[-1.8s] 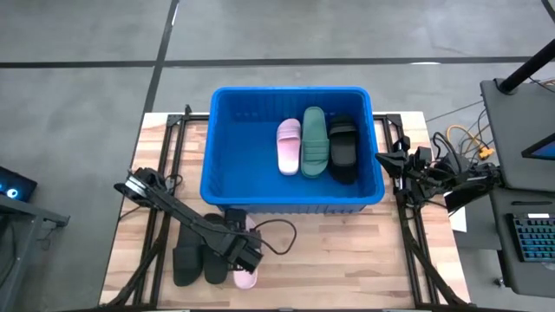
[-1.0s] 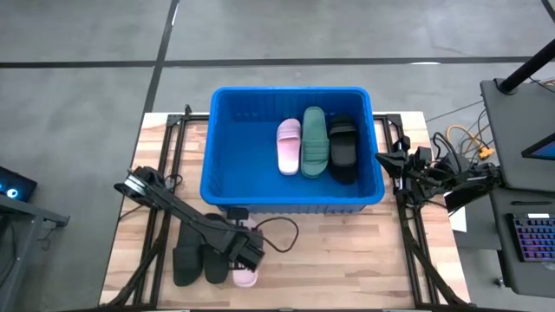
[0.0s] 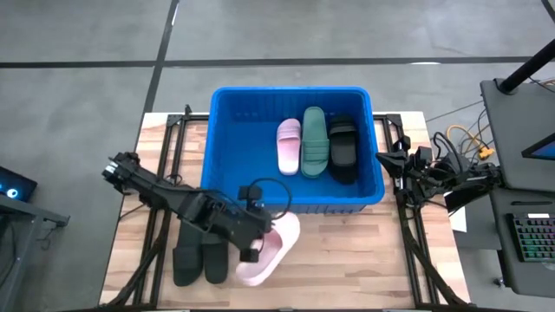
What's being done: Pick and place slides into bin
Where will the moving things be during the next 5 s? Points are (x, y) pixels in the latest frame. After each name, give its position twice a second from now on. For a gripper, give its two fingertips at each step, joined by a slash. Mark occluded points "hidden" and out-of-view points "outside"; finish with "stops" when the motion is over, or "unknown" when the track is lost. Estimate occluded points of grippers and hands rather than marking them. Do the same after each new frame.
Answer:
pink slide: (268, 249) (275, 190) (281, 143) (284, 138) (286, 134) (288, 136) (289, 140) (291, 138) stops
robot's left gripper: (273, 225)/(273, 225) (279, 177)/(279, 177) (269, 111)/(269, 111) (280, 102)/(280, 102) (287, 108)/(287, 108) (289, 113)/(289, 113) (291, 119)/(291, 119) (288, 114)/(288, 114) (296, 116)/(296, 116) stops
robot's right gripper: (376, 155)/(376, 155) (376, 155)/(376, 155) (378, 154)/(378, 154) (380, 150)/(380, 150) (392, 141)/(392, 141) stops

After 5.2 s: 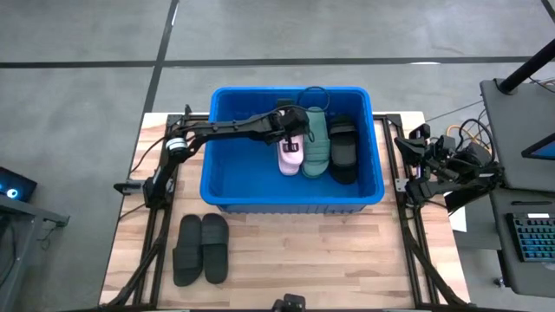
robot's left gripper: (299, 117)/(299, 117) (299, 115)/(299, 115) (300, 118)/(300, 118) (295, 118)/(296, 127) (297, 112)/(298, 124) (294, 107)/(295, 120) (285, 101)/(288, 117) (270, 148)/(264, 158) (240, 190)/(237, 197) (238, 215)/(237, 226) (224, 236)/(226, 251)
robot's right gripper: (395, 140)/(395, 140) (396, 139)/(396, 139) (396, 139)/(396, 139) (396, 139)/(396, 139) (396, 139)/(396, 139) (396, 139)/(396, 139) (395, 140)/(395, 139) (391, 143)/(391, 143) (385, 147)/(385, 147) stops

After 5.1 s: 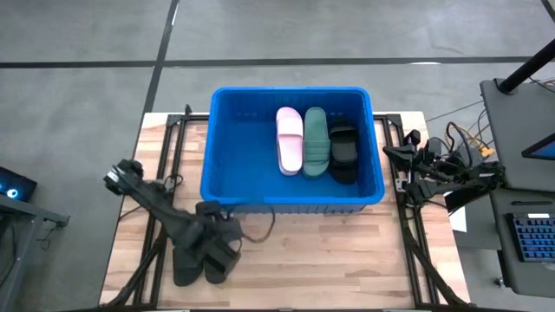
black slide: (215, 248) (215, 248) (215, 248) (215, 248) (216, 248) (218, 257) (222, 267) (228, 268) (245, 233) (252, 165) (258, 131)
robot's left gripper: (225, 233)/(228, 248) (214, 244)/(218, 258) (210, 241)/(214, 255) (211, 242)/(215, 255) (212, 238)/(217, 250) (217, 247)/(219, 252) (223, 258)/(223, 258) (229, 251)/(229, 251) (244, 214)/(244, 214) (238, 139)/(238, 139) (258, 111)/(258, 111)

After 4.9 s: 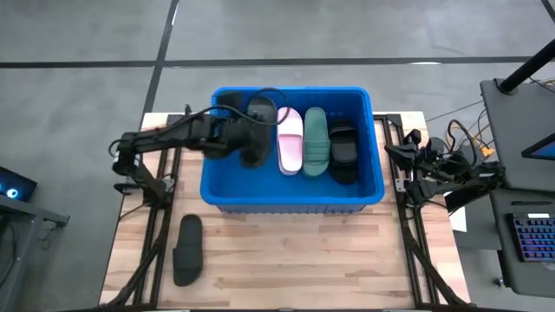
black slide: (258, 132) (258, 128) (258, 133) (259, 140) (262, 140) (264, 142) stops
robot's left gripper: (248, 110)/(248, 110) (257, 109)/(257, 109) (253, 112)/(253, 112) (258, 121)/(258, 121) (261, 125)/(261, 125) (261, 127)/(261, 127) (261, 125)/(261, 125) (260, 122)/(263, 128) (266, 124)/(269, 134) (264, 128)/(266, 138) (252, 129)/(255, 141)

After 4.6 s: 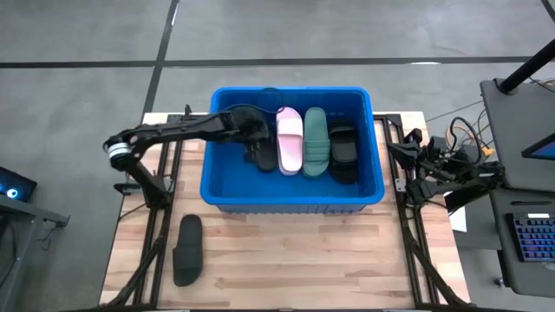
robot's left gripper: (262, 127)/(265, 138) (247, 133)/(250, 146) (214, 180)/(211, 186) (195, 216)/(196, 224) (184, 248)/(187, 259) (186, 257)/(189, 270) (186, 268)/(190, 278) (186, 274)/(188, 281) (176, 260)/(179, 268) (174, 255)/(175, 266) (176, 254)/(175, 264)

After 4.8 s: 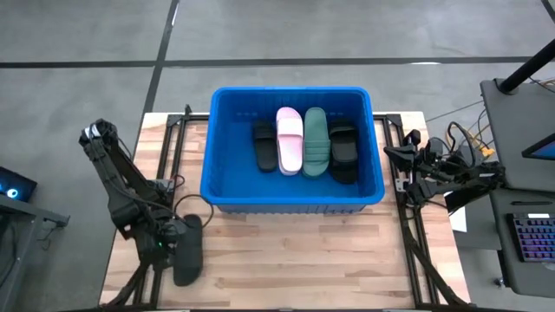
black slide: (188, 250) (189, 252) (190, 254) (190, 255) (192, 261) (198, 262) (206, 246) (214, 213) (221, 167) (229, 135) (238, 112)
robot's left gripper: (175, 251)/(175, 262) (182, 251)/(182, 261) (184, 257)/(182, 267) (186, 264)/(185, 271) (185, 272)/(185, 272) (193, 285)/(193, 285) (179, 236)/(179, 236) (181, 232)/(181, 232) (198, 173)/(198, 173) (213, 127)/(213, 127) (241, 110)/(241, 110)

